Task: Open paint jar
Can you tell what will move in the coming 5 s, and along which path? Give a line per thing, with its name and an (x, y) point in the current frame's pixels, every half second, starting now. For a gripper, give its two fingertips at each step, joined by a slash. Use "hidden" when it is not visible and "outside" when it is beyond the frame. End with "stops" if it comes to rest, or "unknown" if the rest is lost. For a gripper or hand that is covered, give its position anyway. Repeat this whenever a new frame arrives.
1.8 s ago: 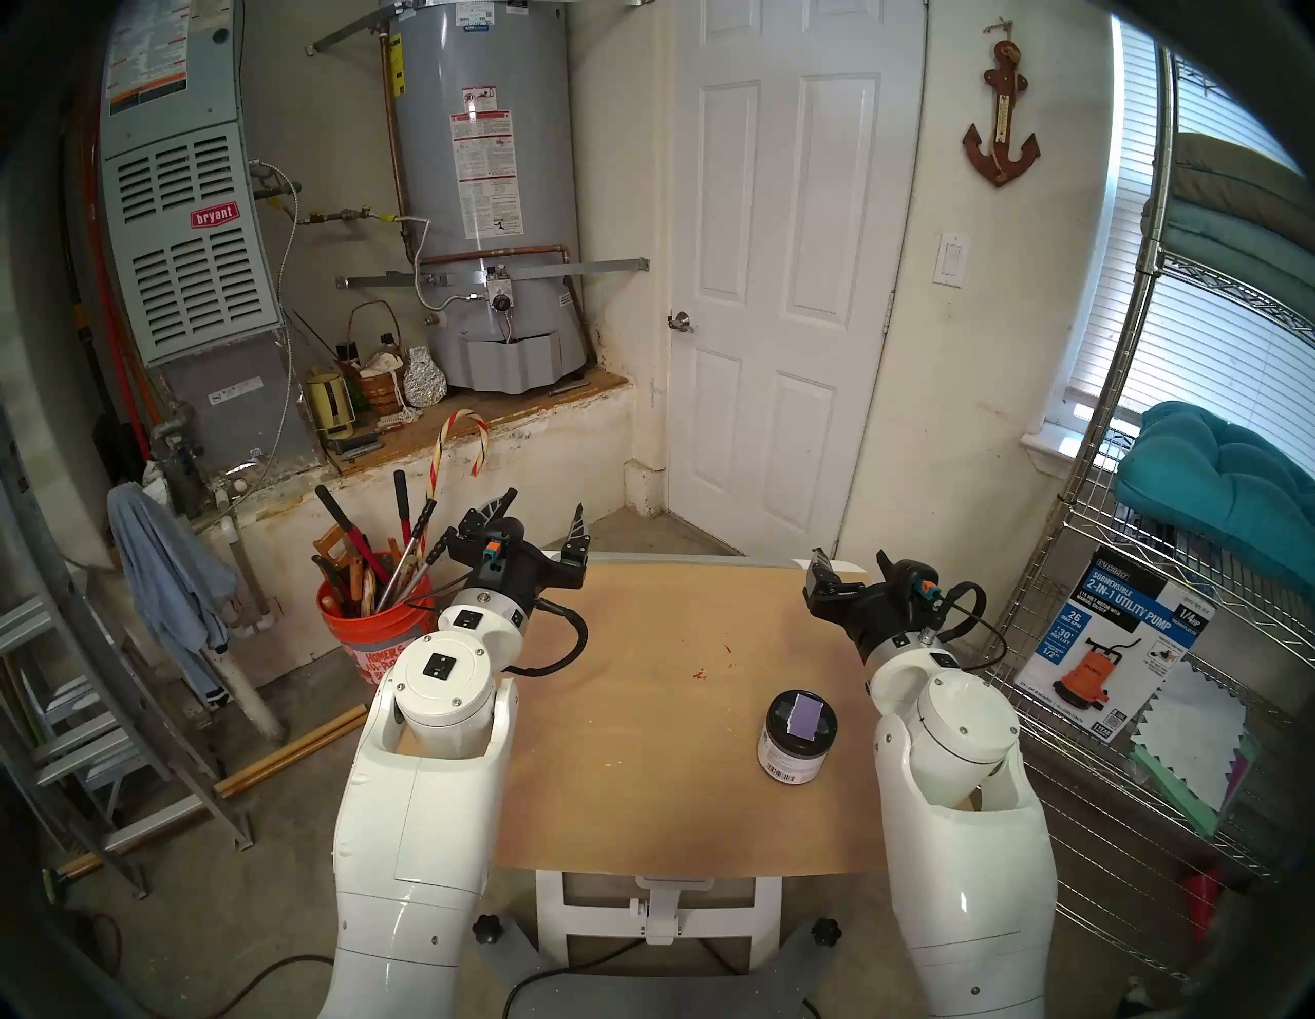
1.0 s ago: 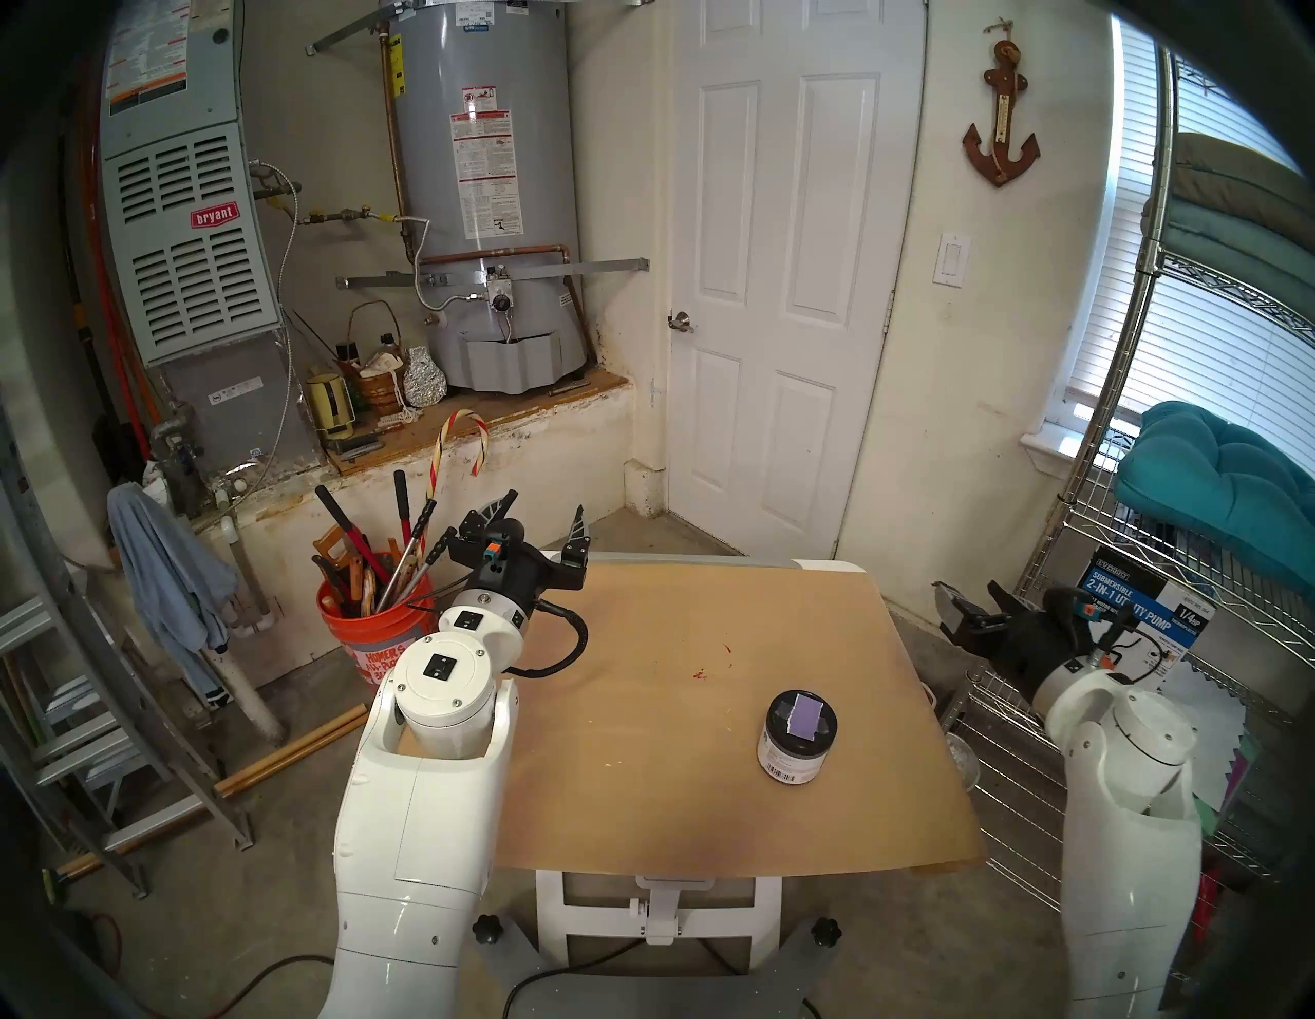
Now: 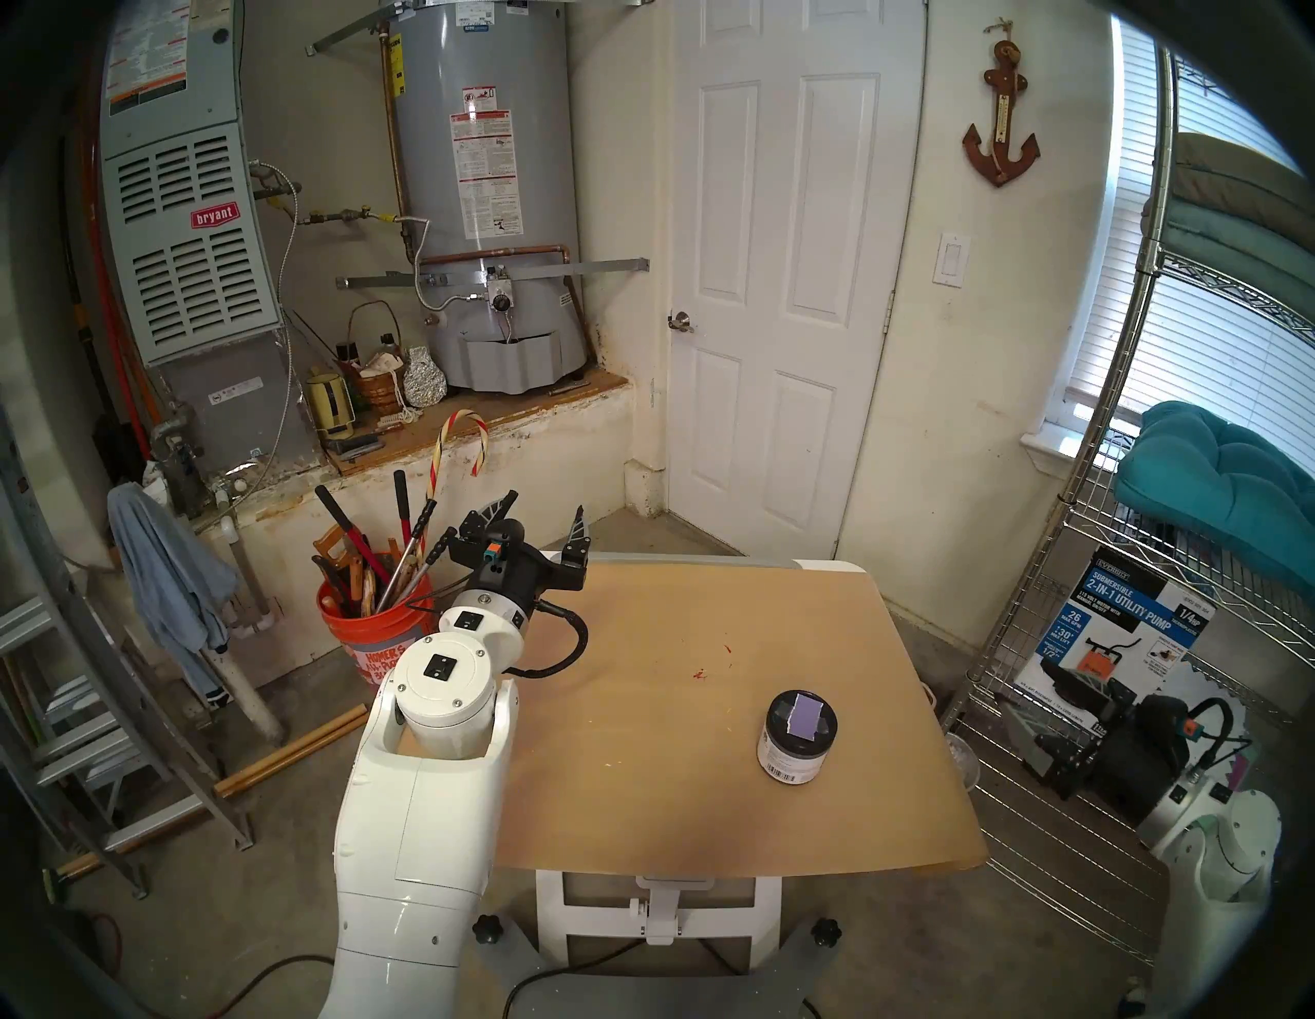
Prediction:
white paint jar with black lid: (797, 738) (797, 738) (797, 738) (797, 738) (797, 738) (793, 736) (773, 729) (752, 721) (736, 717) (713, 721) (694, 717)
robot's right gripper: (1043, 667)/(996, 695) (1015, 724)/(976, 779) (949, 742)/(909, 802) (912, 742)/(873, 798) (872, 746)/(833, 802) (827, 746)/(788, 800) (805, 737)/(764, 786) (778, 733)/(735, 777) (760, 710)/(714, 749) (728, 698)/(684, 742) (702, 692)/(666, 730)

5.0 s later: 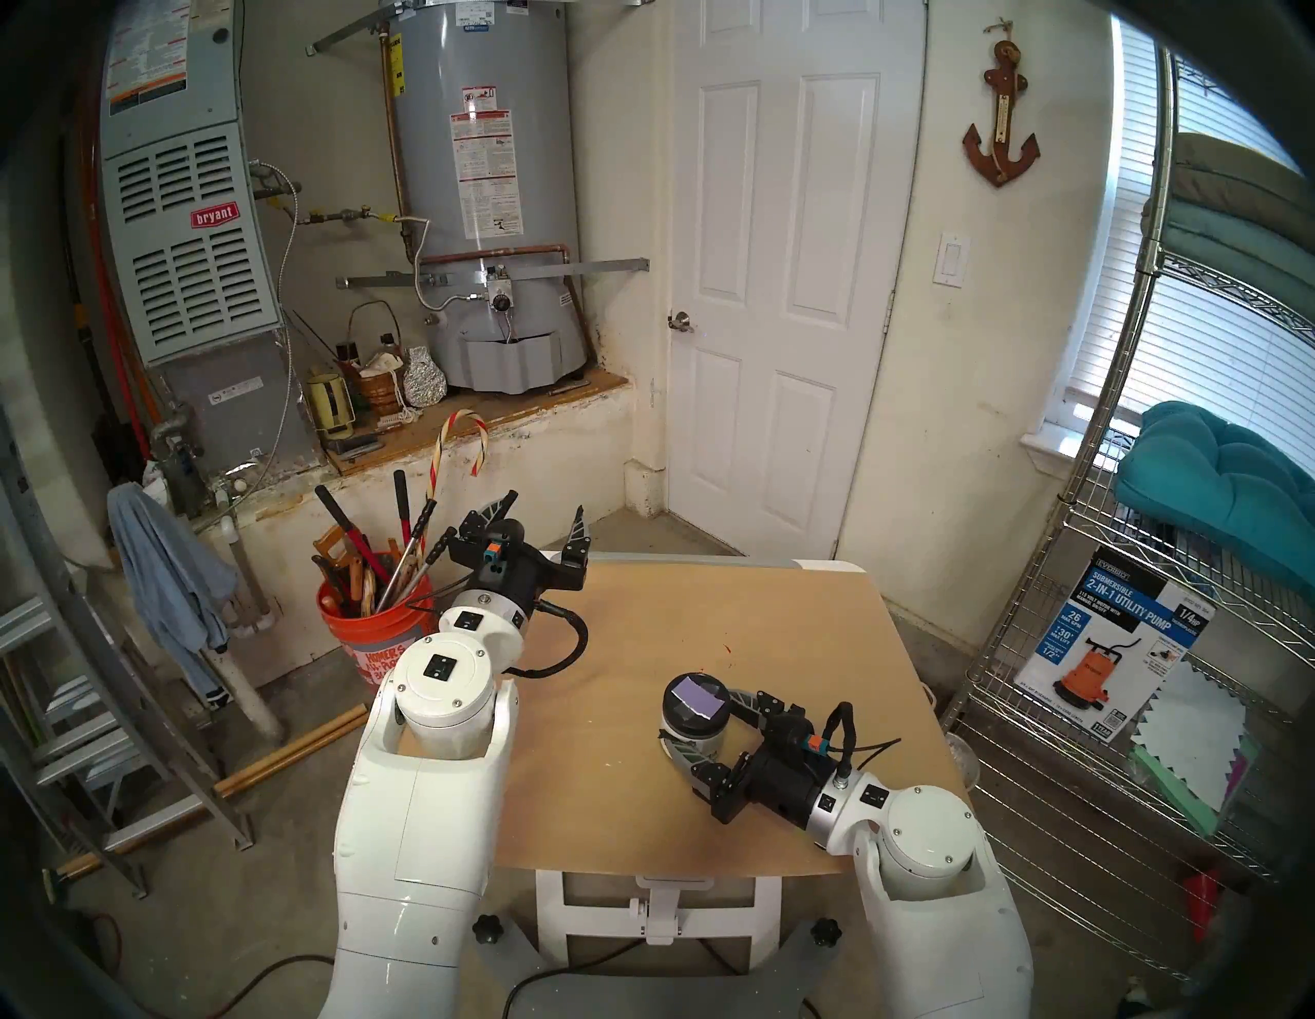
white paint jar with black lid: (694, 717) (672, 707) (667, 691) (671, 679) (675, 676) stops
robot's left gripper: (515, 494)/(578, 508) (515, 494)/(578, 508) (515, 494)/(578, 508) (515, 494)/(578, 508) (515, 494)/(578, 508) (515, 494)/(578, 508) (515, 494)/(578, 508) (515, 494)/(578, 508) (515, 494)/(578, 508) (516, 496)/(580, 513) (532, 550)/(593, 584)
robot's right gripper: (702, 692)/(666, 730) (680, 683)/(643, 720) (669, 665)/(631, 699) (683, 651)/(644, 684) (689, 640)/(645, 676) (688, 633)/(643, 667) (703, 617)/(658, 649) (725, 591)/(679, 619) (798, 560)/(751, 576) (856, 568)/(810, 579) (852, 555)/(806, 567)

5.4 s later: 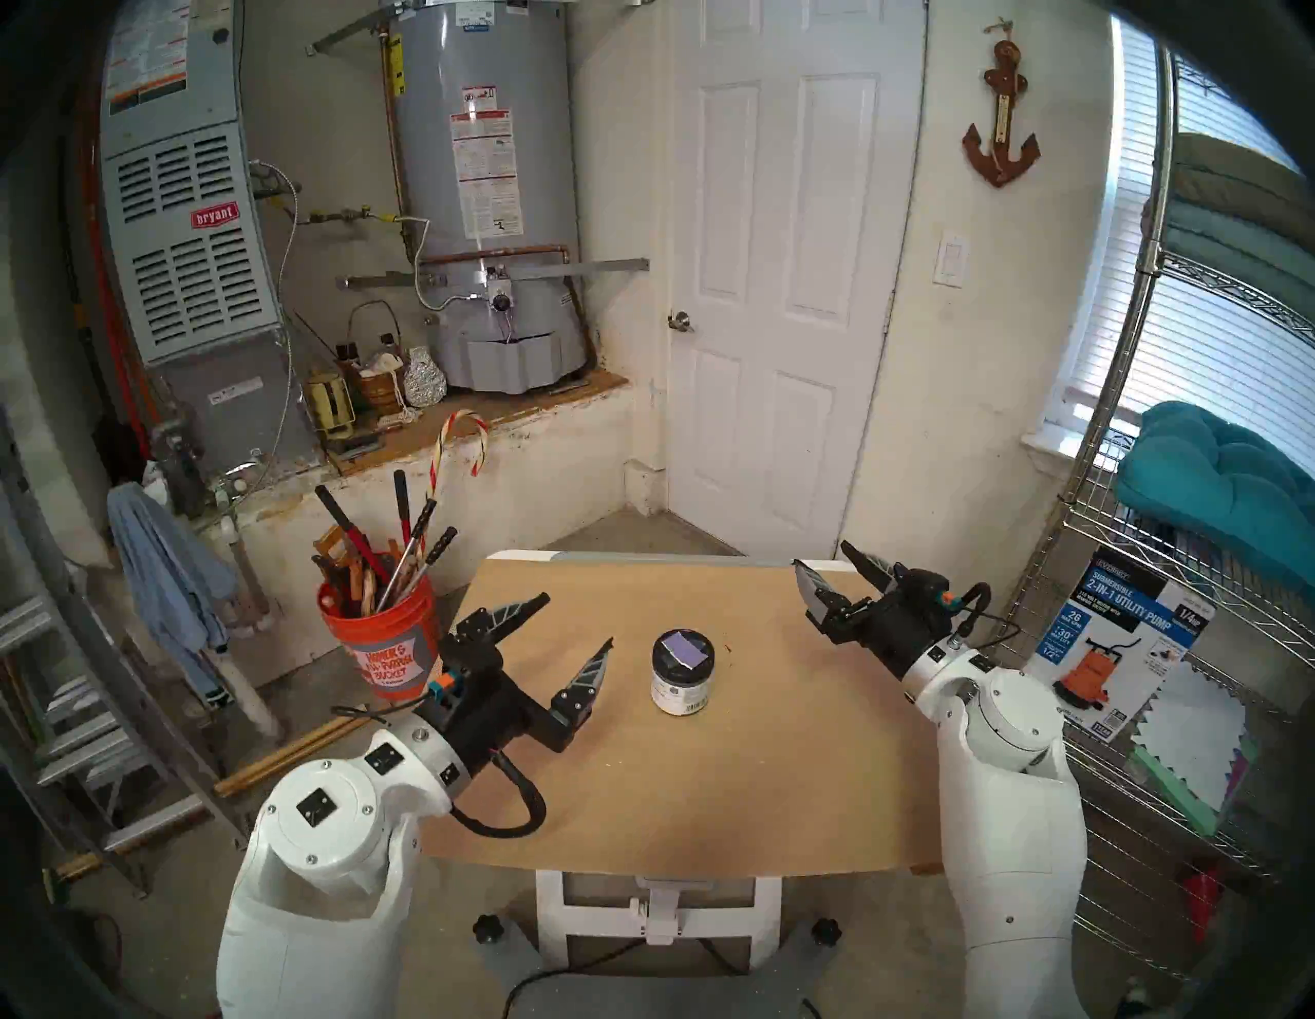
robot's left gripper: (547, 599)/(607, 640) (586, 649)/(653, 688) (558, 653)/(628, 687) (582, 674)/(649, 713) (596, 701)/(663, 740) (601, 720)/(664, 756) (602, 695)/(662, 725) (610, 664)/(668, 691) (606, 647)/(663, 677) (597, 657)/(656, 688) (615, 636)/(674, 666)

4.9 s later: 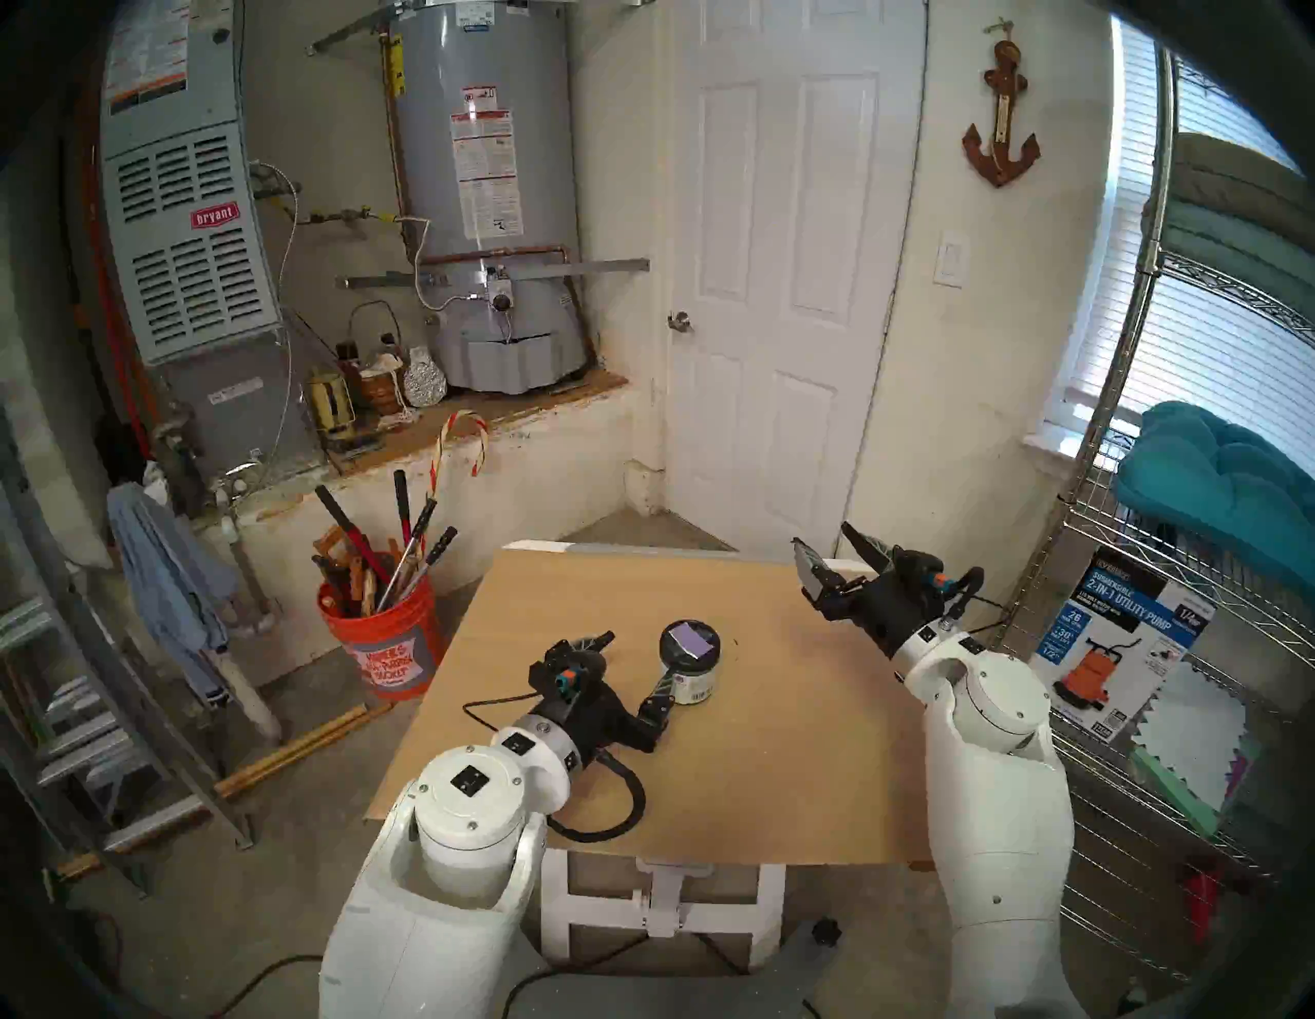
white paint jar with black lid: (688, 662) (688, 659) (688, 653) (687, 647) (684, 641) (682, 635) (682, 635) (680, 633) (668, 625) (664, 627) (652, 615)
robot's left gripper: (611, 638)/(670, 667) (634, 638)/(690, 669) (649, 638)/(702, 670) (656, 630)/(708, 662) (658, 621)/(710, 650) (659, 612)/(710, 640) (664, 606)/(714, 633) (670, 606)/(710, 627) (664, 598)/(698, 617) stops
robot's right gripper: (842, 529)/(795, 540) (846, 527)/(800, 537) (850, 525)/(803, 535) (850, 525)/(803, 535) (852, 524)/(805, 534) (852, 525)/(805, 535) (852, 526)/(806, 536) (852, 527)/(806, 537) (847, 532)/(802, 547) (837, 540)/(794, 560) (827, 546)/(785, 568)

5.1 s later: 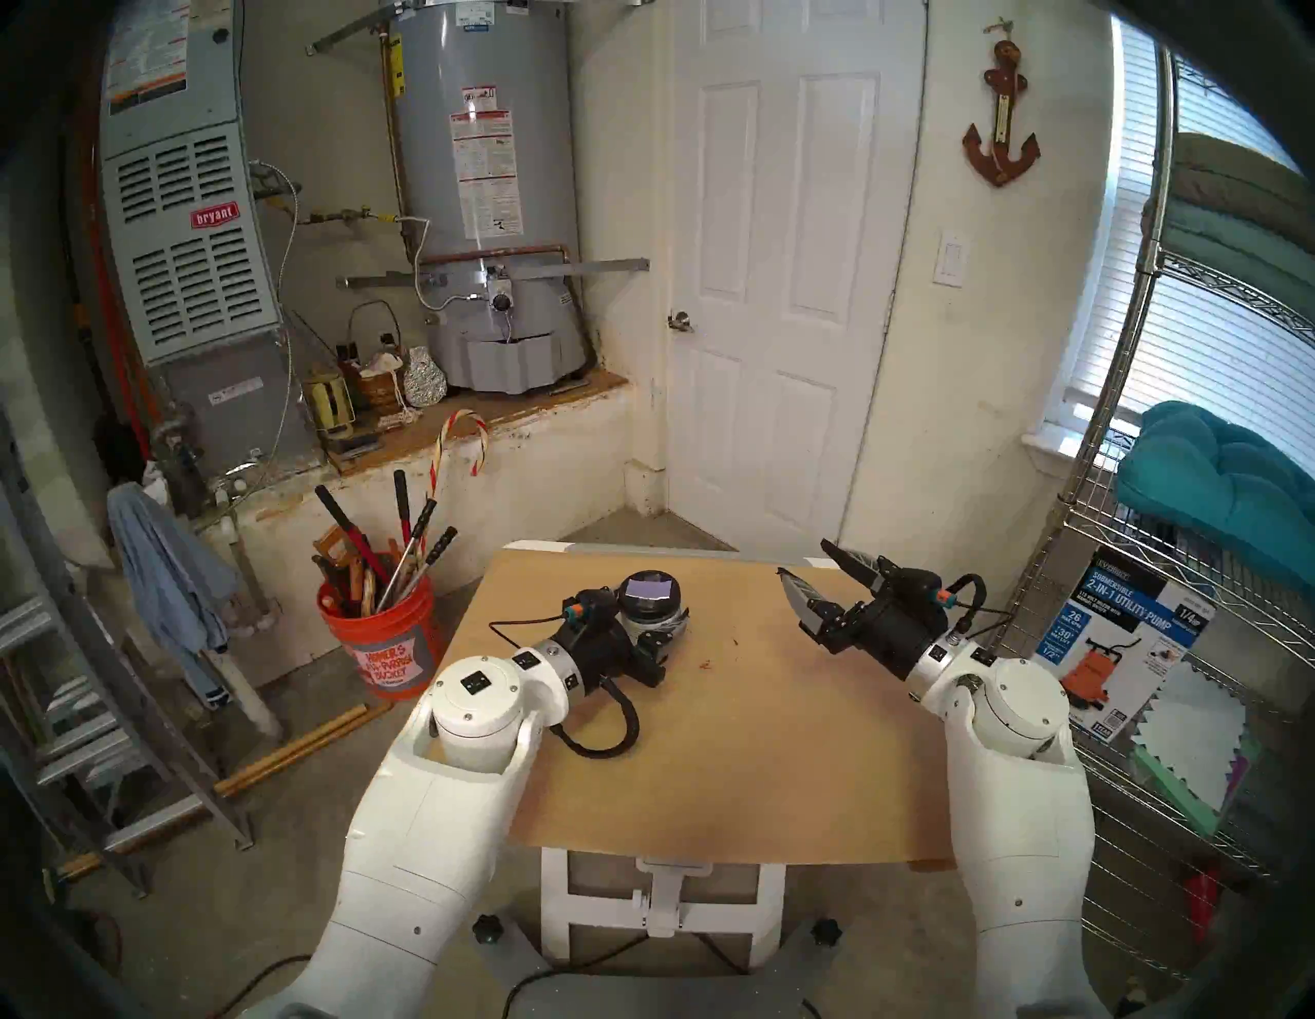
white paint jar with black lid: (649, 612) (653, 623) (660, 645) (663, 657) (665, 666) (666, 671) stops
robot's left gripper: (655, 590)/(686, 611) (650, 598)/(680, 620) (666, 622)/(694, 648) (666, 629)/(692, 659) (670, 639)/(696, 669) (673, 647)/(698, 678) (674, 649)/(698, 681) stops
robot's right gripper: (824, 546)/(782, 570) (814, 548)/(773, 575) (796, 562)/(759, 596) (772, 590)/(737, 631) (750, 603)/(715, 648) (735, 618)/(703, 668) (720, 628)/(690, 679) (703, 637)/(674, 690) (685, 642)/(654, 694) stops

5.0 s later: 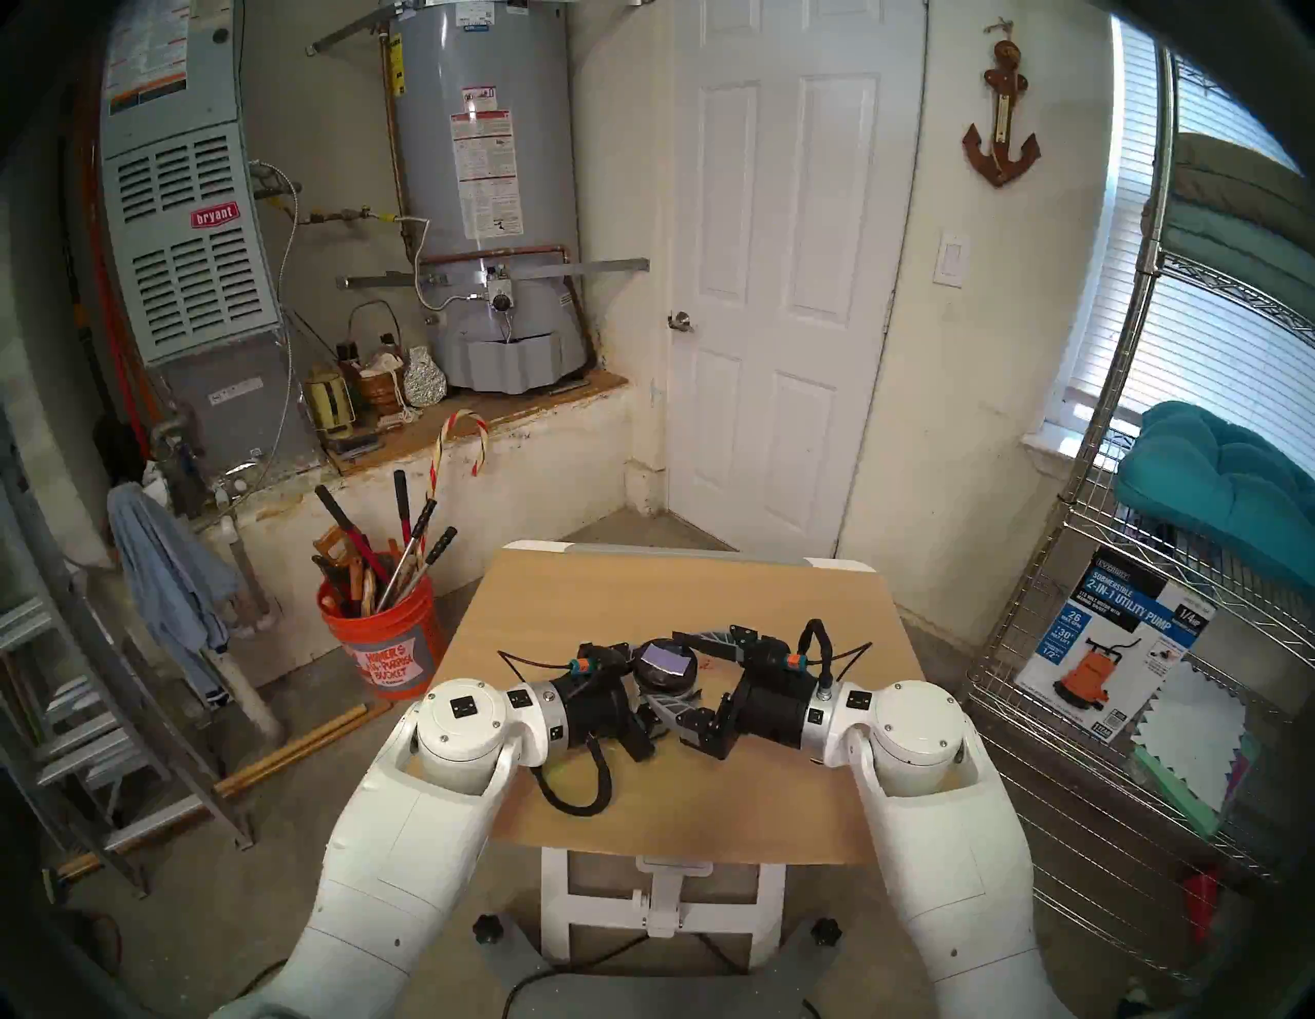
robot's left gripper: (673, 657)/(696, 689) (675, 659)/(698, 692) (674, 660)/(698, 692) (674, 659)/(698, 690) (673, 658)/(697, 689) (668, 660)/(689, 693) (661, 650)/(679, 683) (649, 640)/(666, 672) (661, 632)/(680, 664) (676, 644)/(697, 676) (680, 657)/(698, 690)
robot's right gripper: (677, 640)/(644, 690) (676, 637)/(643, 685) (675, 637)/(642, 684) (675, 640)/(644, 689) (670, 647)/(649, 680) (660, 650)/(644, 680) (648, 670)/(645, 679) (679, 638)/(654, 690) (710, 597)/(677, 639) (724, 587)/(689, 624) (724, 586)/(689, 623)

